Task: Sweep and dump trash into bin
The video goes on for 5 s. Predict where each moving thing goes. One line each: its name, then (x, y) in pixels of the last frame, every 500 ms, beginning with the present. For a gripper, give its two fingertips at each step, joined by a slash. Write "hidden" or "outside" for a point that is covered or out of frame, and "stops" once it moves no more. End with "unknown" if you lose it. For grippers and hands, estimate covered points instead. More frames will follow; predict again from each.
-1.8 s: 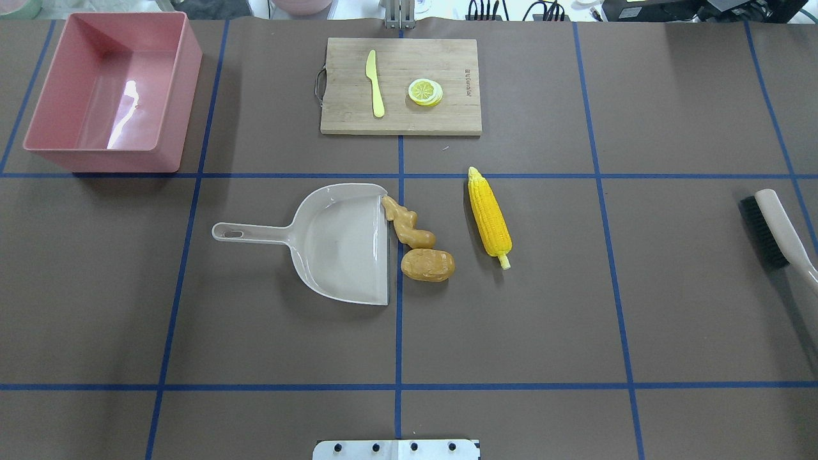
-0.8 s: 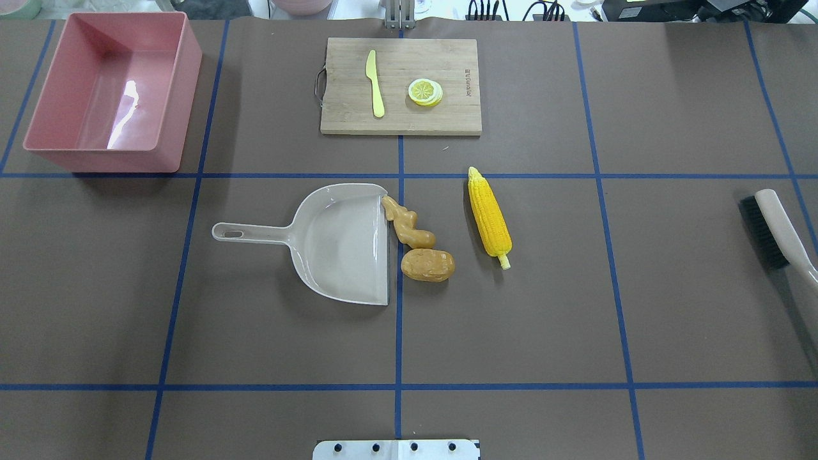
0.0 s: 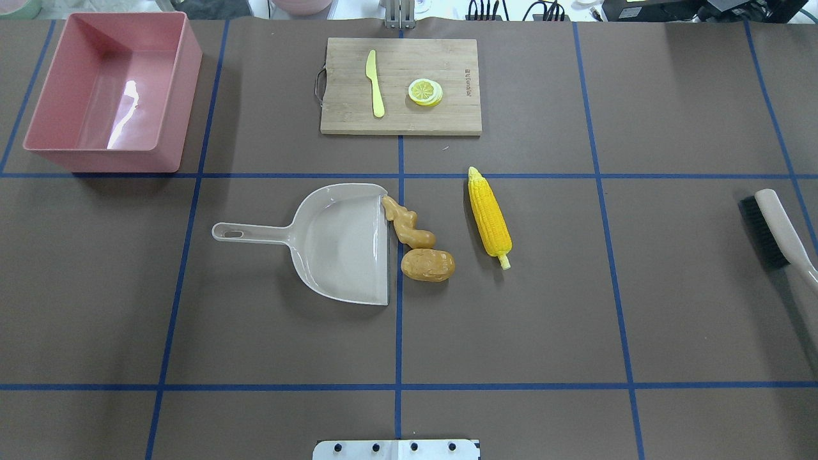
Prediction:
white brush with black bristles: (783, 244) (783, 244) (783, 244) (783, 244) (783, 244) (783, 244) (783, 244) (786, 245) (784, 244) (750, 240) (683, 238)
robot's left gripper: outside outside outside outside (69, 105)/(101, 135) (150, 107)/(173, 144) (207, 131)/(223, 173) (245, 149)/(255, 196) (245, 156)/(241, 207) (241, 176)/(229, 228) (248, 187)/(234, 240)
robot's right gripper: outside outside outside outside outside (811, 305)/outside (803, 308)/outside (804, 312)/outside (815, 315)/outside (777, 312)/(789, 308) (696, 300)/(709, 296)

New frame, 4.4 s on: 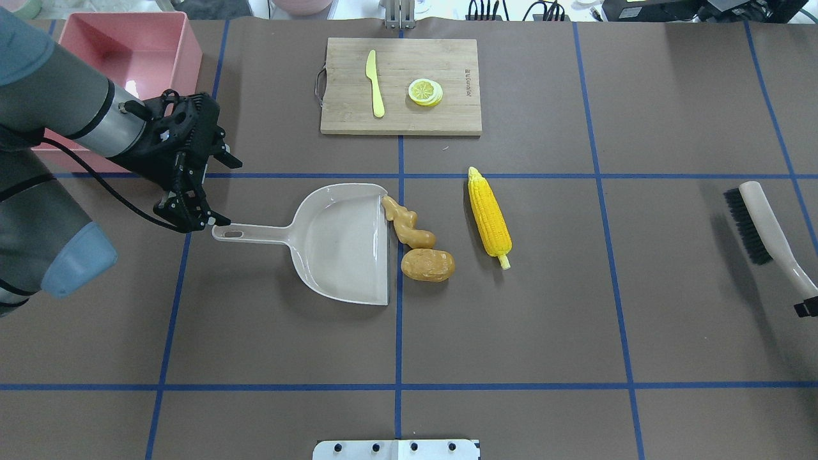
white brush with black bristles: (768, 240) (701, 239) (634, 238) (570, 238) (528, 247) (499, 258) (484, 258) (475, 258) (472, 257) (469, 257) (437, 270)
yellow corn cob: (489, 217) (489, 217) (489, 217) (489, 217) (476, 219) (443, 222) (439, 223) (437, 224) (436, 224) (435, 224) (409, 231)
tan ginger root: (408, 225) (408, 225) (408, 225) (408, 225) (407, 225) (406, 226) (405, 226) (404, 226) (404, 226) (404, 226) (377, 230)
brown potato: (428, 264) (428, 264) (428, 264) (428, 264) (427, 265) (424, 268) (423, 270) (423, 271) (422, 271) (421, 271) (399, 284)
robot's left gripper: (239, 169)/(227, 221) (248, 189)/(234, 242) (243, 193)/(230, 244) (253, 193)/(244, 239) (279, 201)/(273, 246) (280, 210)/(273, 254) (281, 212)/(275, 255) (286, 213)/(282, 257) (290, 219)/(286, 262) (293, 223)/(290, 266) (295, 224)/(292, 267)
robot's right gripper: (793, 312)/(806, 309) (719, 303)/(731, 299) (643, 296)/(656, 293) (588, 304)/(602, 301) (542, 316)/(556, 313) (511, 326)/(525, 323) (492, 325)/(507, 322) (490, 327)/(505, 323) (496, 317)/(511, 313) (480, 325)/(495, 321) (447, 339)/(461, 335)

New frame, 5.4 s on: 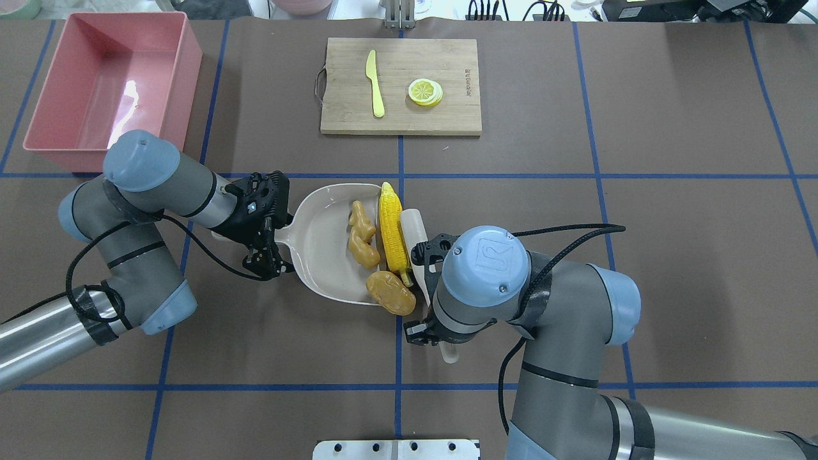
white brush with black bristles: (421, 272) (422, 270) (442, 262) (439, 269) (419, 274) (393, 276) (380, 277) (385, 280) (391, 282) (405, 282) (416, 280)
yellow corn cob: (395, 234) (383, 227) (403, 230) (402, 230) (388, 231) (369, 230) (363, 229) (364, 231) (365, 233) (369, 233) (372, 234)
tan ginger root: (363, 235) (346, 231) stops
brown potato: (391, 293) (358, 284) (350, 284) (350, 284) (344, 282) (331, 277) stops
robot's right gripper: (431, 341)/(445, 338) (434, 337)/(449, 334) (454, 332)/(469, 329) (459, 341)/(474, 337) (432, 341)/(448, 337) (402, 345)/(418, 341) (388, 348)/(404, 343) (399, 351)/(415, 346) (402, 354)/(417, 350) (407, 357)/(423, 352) (433, 350)/(448, 346)

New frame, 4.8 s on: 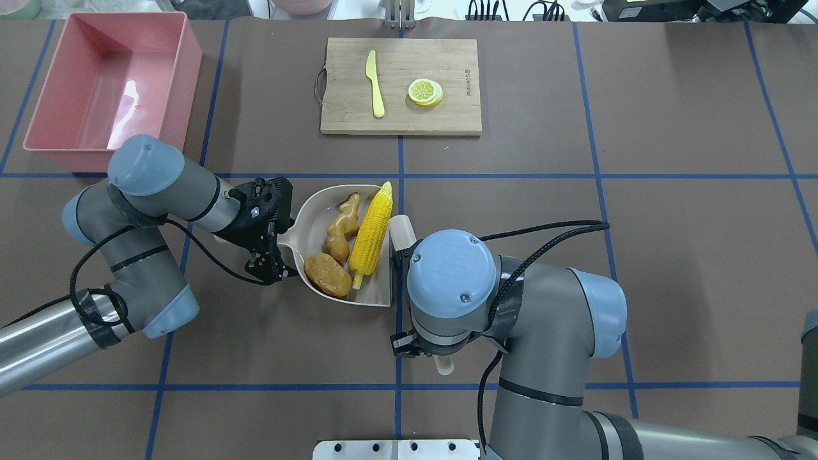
white plastic dustpan: (329, 243) (329, 243) (330, 243) (332, 244) (333, 244) (334, 242) (336, 234) (340, 232) (346, 217) (335, 163) (305, 78)
white brush with black bristles: (413, 281) (419, 277) (458, 252) (539, 220) (641, 211) (722, 223) (749, 238) (751, 240) (749, 240) (747, 242) (745, 246)
yellow corn cob: (372, 234) (372, 234) (373, 234) (373, 234) (374, 233) (375, 230) (379, 220) (376, 219) (382, 202) (368, 146) (332, 59)
tan ginger root: (343, 229) (343, 229) (343, 229) (344, 229) (345, 228) (347, 226) (351, 218) (345, 210) (347, 194) (330, 143) (292, 63)
brown potato: (327, 275) (327, 275) (329, 275) (330, 277) (331, 277) (331, 274) (331, 265) (332, 262) (338, 249) (330, 200) (305, 120)
robot's left gripper: (299, 231)/(295, 274) (299, 231)/(295, 274) (299, 231)/(295, 274) (300, 232)/(297, 270) (300, 234)/(297, 266) (299, 232)/(298, 259) (299, 237)/(299, 253) (302, 236)/(301, 251) (309, 228)/(308, 244) (302, 187)/(304, 204) (269, 110)/(275, 127)
robot's right gripper: (425, 352)/(440, 348) (434, 349)/(450, 345) (463, 319)/(478, 315) (550, 283)/(565, 281) (648, 272)/(664, 272) (728, 289)/(744, 290) (754, 304)/(769, 305) stops

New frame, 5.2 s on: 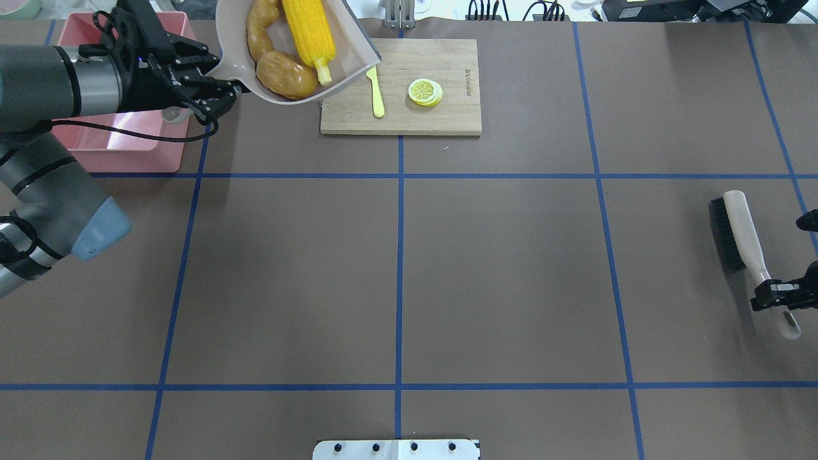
white plastic dustpan: (280, 38) (205, 21) (163, 18) (150, 31) (136, 45) (119, 53) (89, 48) (85, 51) (90, 54) (101, 50) (119, 41)
yellow corn cob: (305, 15) (218, 1) (176, 2) (154, 11) (132, 21) (111, 43) (92, 108) (93, 115) stops
tan ginger root: (263, 19) (180, 10) (143, 15) hidden hidden hidden hidden hidden (148, 83) stops
brown potato: (286, 74) (212, 50) (173, 41) hidden hidden hidden hidden (171, 59) (173, 57) (174, 56) hidden
robot's left gripper: (246, 73)/(256, 90) (176, 66)/(189, 77) (150, 76)/(163, 81) (149, 109)/(159, 107) (127, 104)/(135, 97) (113, 101)/(119, 91) (95, 93)/(98, 76) (94, 92)/(95, 74) (97, 98)/(99, 79) (100, 101)/(104, 89) (102, 96)/(108, 98)
robot's right gripper: (750, 306)/(771, 307) (742, 302)/(791, 305) (778, 303)/outside outside outside outside outside outside stops

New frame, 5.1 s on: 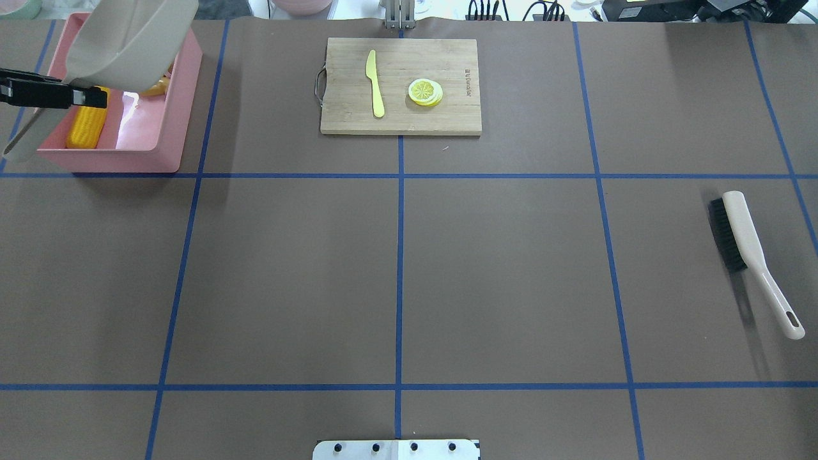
white plastic dustpan: (121, 40) (172, 92) (222, 145) (272, 198) (286, 214) (296, 227) (309, 244) (316, 259) stops
robot's left gripper: (103, 96)/(109, 99) (135, 99)/(141, 114) (195, 147)/(198, 165) (240, 192)/(238, 210) (251, 216)/(248, 233) (258, 220)/(256, 236) (267, 237)/(266, 253) (279, 254)/(278, 270) stops

